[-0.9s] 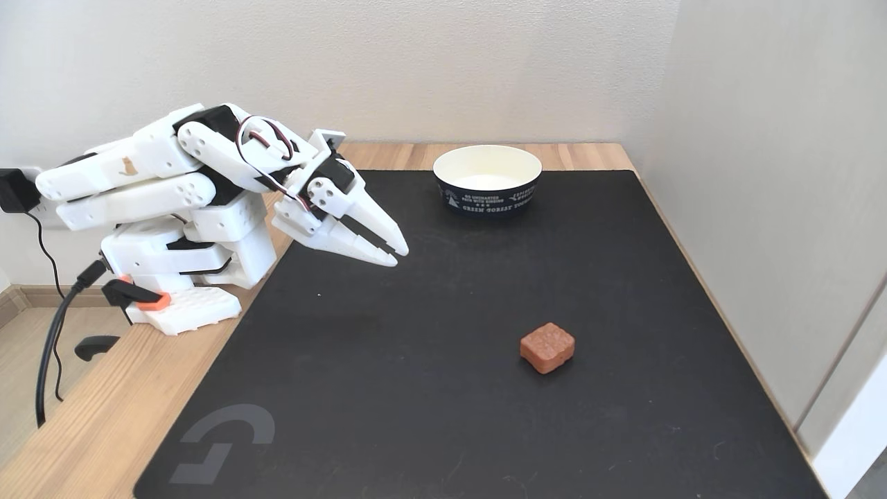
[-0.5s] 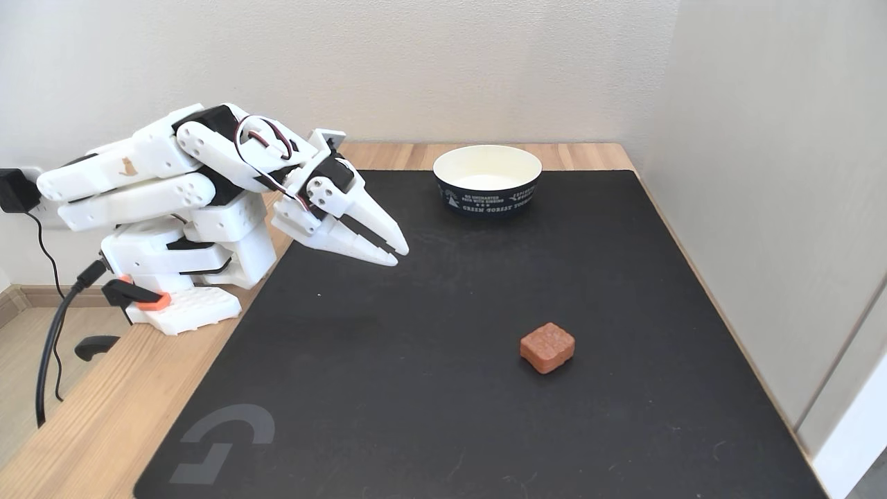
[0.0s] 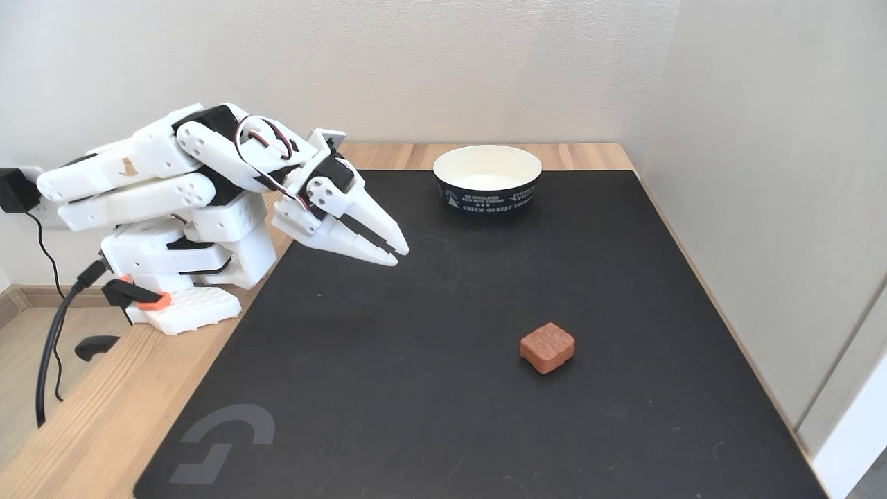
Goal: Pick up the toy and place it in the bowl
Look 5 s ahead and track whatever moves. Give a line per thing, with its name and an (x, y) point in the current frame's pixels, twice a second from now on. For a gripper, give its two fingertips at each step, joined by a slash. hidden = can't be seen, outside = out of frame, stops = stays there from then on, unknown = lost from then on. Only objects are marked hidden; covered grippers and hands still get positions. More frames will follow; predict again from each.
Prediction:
small brown toy block: (547, 348) (547, 348) (547, 348) (547, 348) (547, 348) (547, 348) (547, 348) (547, 348) (544, 345) (529, 333) (588, 241)
gripper: (399, 259)/(400, 257) (399, 259)/(400, 257) (399, 259)/(400, 257) (401, 260)/(431, 222) (395, 211)/(420, 180) (464, 226)/(502, 236) (503, 305)/(542, 338) (531, 331)/(574, 366) (525, 337)/(565, 374) (524, 339)/(530, 344) (594, 235)/(601, 236)

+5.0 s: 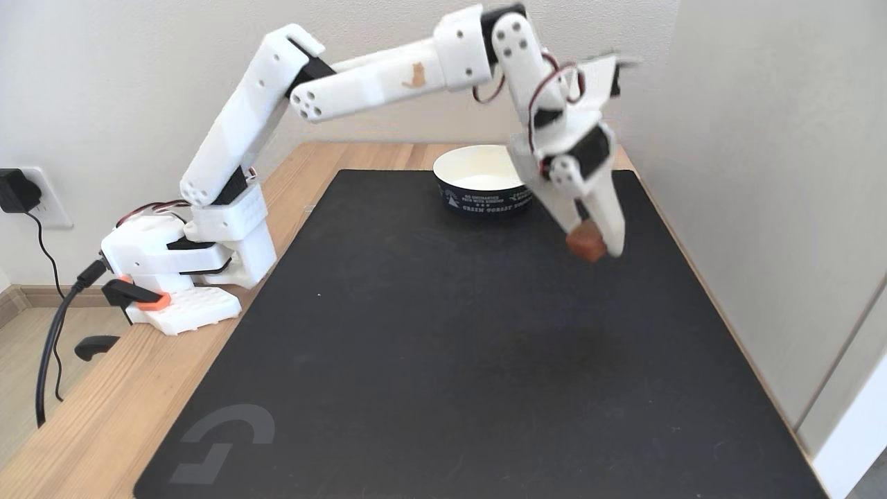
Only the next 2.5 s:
small brown toy block: (588, 241) (524, 126) (502, 172) (510, 188) stops
gripper: (594, 235)/(601, 236) (526, 124)/(531, 123) (475, 154)/(489, 154) (481, 132)/(492, 130) (443, 206)/(446, 197) (412, 246)/(420, 234)

